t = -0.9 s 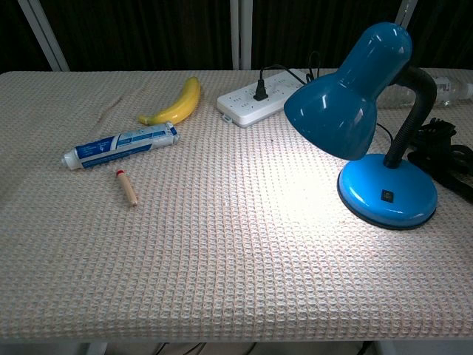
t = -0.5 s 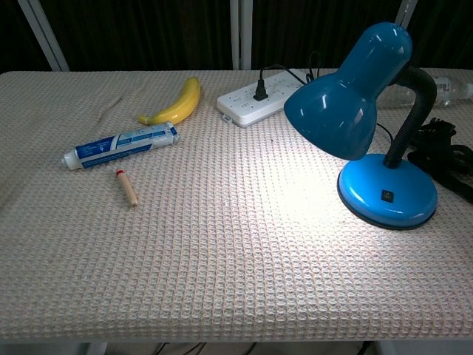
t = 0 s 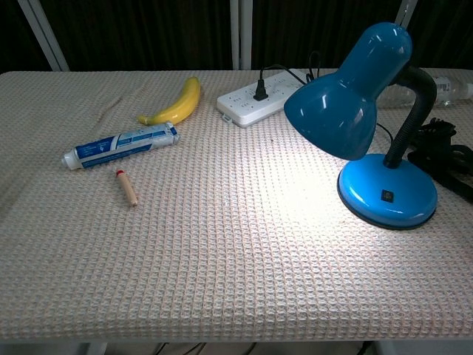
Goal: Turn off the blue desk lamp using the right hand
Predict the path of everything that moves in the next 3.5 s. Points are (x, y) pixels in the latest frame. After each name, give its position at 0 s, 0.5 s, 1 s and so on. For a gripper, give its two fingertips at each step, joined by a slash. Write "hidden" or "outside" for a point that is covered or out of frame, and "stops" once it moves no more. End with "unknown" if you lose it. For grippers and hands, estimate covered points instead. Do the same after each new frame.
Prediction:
right gripper: outside outside (443, 175)/(443, 172) (385, 186)/(385, 184) (384, 191)/(384, 189) (384, 195)/(384, 192) (403, 178)/(403, 175) (432, 149)/(432, 146)

